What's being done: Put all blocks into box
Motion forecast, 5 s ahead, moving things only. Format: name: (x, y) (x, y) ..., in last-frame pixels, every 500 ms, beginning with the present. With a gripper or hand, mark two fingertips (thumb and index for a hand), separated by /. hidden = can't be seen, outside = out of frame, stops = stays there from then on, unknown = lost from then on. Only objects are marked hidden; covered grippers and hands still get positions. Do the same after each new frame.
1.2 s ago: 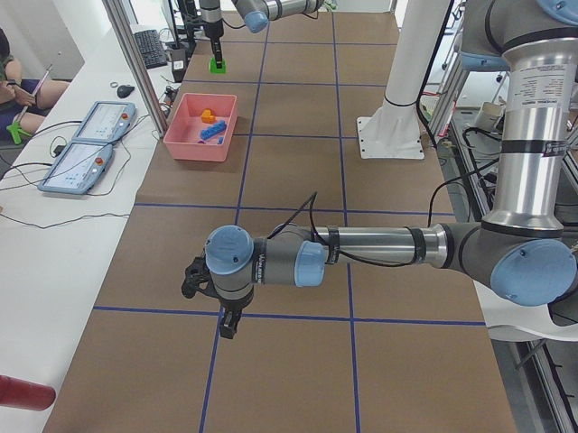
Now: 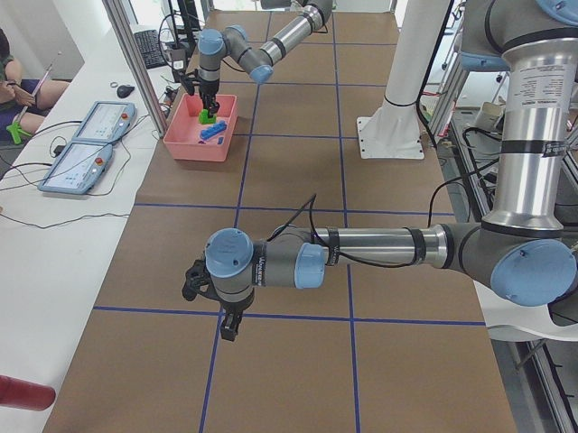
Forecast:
green block: (207, 117) (210, 126) (212, 135) stops
human hand on the right: (9, 84)/(5, 88) (9, 84)/(5, 88) (8, 84)/(5, 88) (9, 85)/(6, 90) (10, 86)/(8, 91) (20, 90)/(21, 96) (27, 93)/(32, 99) (29, 94)/(33, 100) (30, 96)/(33, 101) (18, 89)/(18, 93) (8, 83)/(4, 87)
robot's left gripper: (234, 331)/(246, 297) (234, 331)/(246, 297) (234, 333)/(246, 298) (231, 329)/(244, 295) (230, 320)/(239, 286) (230, 317)/(239, 283) (234, 316)/(243, 282) (248, 317)/(256, 283) (252, 313)/(260, 279) (254, 313)/(261, 279) (257, 316)/(264, 282)
robot's right gripper: (210, 117)/(206, 111) (214, 122)/(206, 108) (211, 111)/(204, 98) (213, 85)/(208, 74) (235, 64)/(232, 54) (266, 36)/(261, 26) (296, 15)/(292, 6) (314, 12)/(311, 4) (320, 13)/(317, 5) stops

